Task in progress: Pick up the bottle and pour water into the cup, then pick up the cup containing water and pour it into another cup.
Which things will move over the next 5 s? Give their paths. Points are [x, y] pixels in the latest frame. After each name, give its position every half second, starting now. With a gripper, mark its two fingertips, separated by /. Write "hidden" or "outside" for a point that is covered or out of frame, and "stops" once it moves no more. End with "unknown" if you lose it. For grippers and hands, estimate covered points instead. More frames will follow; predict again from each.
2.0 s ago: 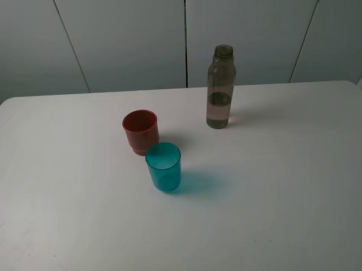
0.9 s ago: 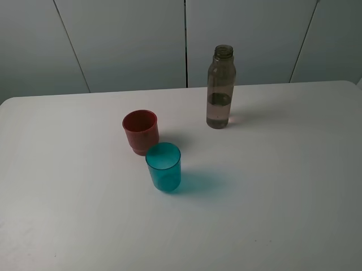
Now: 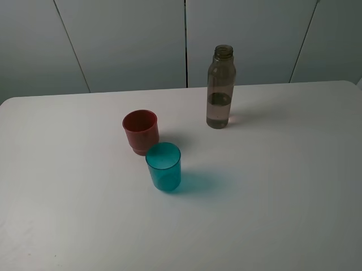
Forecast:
black robot gripper: outside outside outside outside [262, 126]/[265, 124] [266, 125]/[269, 122] [255, 119]/[258, 116] [233, 114]/[236, 111] [217, 123]/[237, 110] [209, 124]/[237, 107] [206, 115]/[233, 101]

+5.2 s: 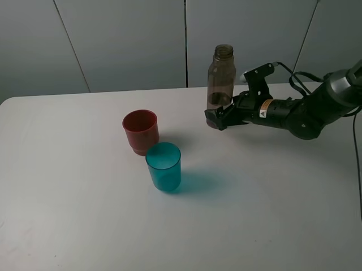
smoky transparent bottle: [221, 88] [221, 88] [221, 88] [221, 88] [221, 87] [221, 87] [220, 82] [214, 69] [203, 75] [191, 89] [191, 92]
black robot gripper: [205, 112]/[231, 98] [202, 107]/[226, 95] [199, 105]/[222, 94] [196, 104]/[218, 93] [197, 103]/[218, 93] [201, 100]/[214, 94] [201, 97]/[215, 89] [198, 89]/[213, 79] [192, 96]/[204, 79] [187, 108]/[193, 83] [191, 109]/[193, 78]

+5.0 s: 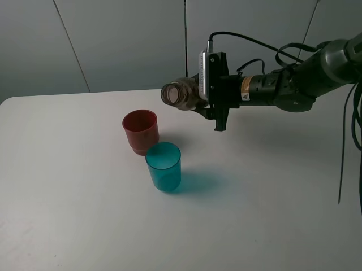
smoky transparent bottle: [191, 92] [192, 98] [189, 104] [189, 113] [184, 114] [184, 114] [184, 112] [182, 114] [182, 114] [182, 113] [181, 110]
black robot gripper: [191, 109]/[193, 78] [196, 111]/[190, 83] [194, 115]/[187, 87] [195, 122]/[185, 95] [191, 122]/[180, 96] [192, 121]/[179, 95] [191, 119]/[179, 93] [190, 119]/[175, 94] [192, 118]/[175, 94] [192, 115]/[174, 92] [191, 111]/[172, 89]

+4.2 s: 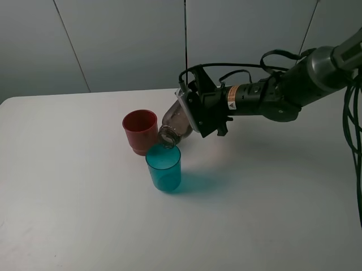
smoky transparent bottle: [182, 114] [181, 112] [180, 109] [180, 107] [179, 104] [180, 102] [180, 101] [180, 98] [179, 92] [178, 91] [175, 91]
black robot gripper: [192, 117]/[175, 94] [192, 113]/[173, 91] [191, 109]/[171, 88] [191, 105]/[169, 85] [191, 101]/[168, 81] [191, 98]/[167, 81] [191, 96]/[167, 80] [192, 92]/[166, 76] [191, 85]/[164, 69] [191, 84]/[163, 70] [188, 82]/[158, 70]

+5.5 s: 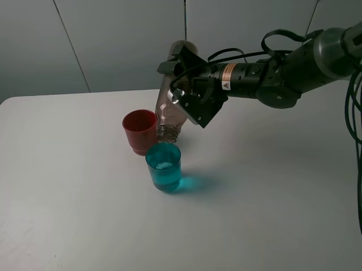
smoky transparent bottle: [174, 91] [174, 91] [173, 91] [196, 67] [222, 48] [248, 63] [255, 66] [257, 71] [256, 75] stops
black robot gripper: [187, 82]/[157, 71] [187, 82]/[157, 71] [186, 84]/[157, 69] [193, 76]/[191, 61] [205, 70]/[225, 55] [228, 80]/[246, 71] [233, 79]/[251, 72] [236, 83]/[253, 77] [235, 88]/[253, 81] [233, 88]/[256, 79] [236, 82]/[262, 72]

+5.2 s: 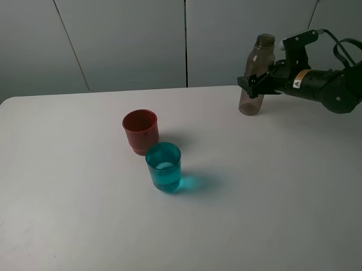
black robot gripper: [238, 79]/[264, 69] [246, 90]/[272, 81] [261, 94]/[286, 83] [247, 104]/[275, 88] [233, 113]/[264, 93] [219, 123]/[252, 99] [196, 160]/[224, 128] [183, 185]/[208, 149] [171, 190]/[197, 153] [172, 186]/[198, 152] [165, 182]/[192, 147]

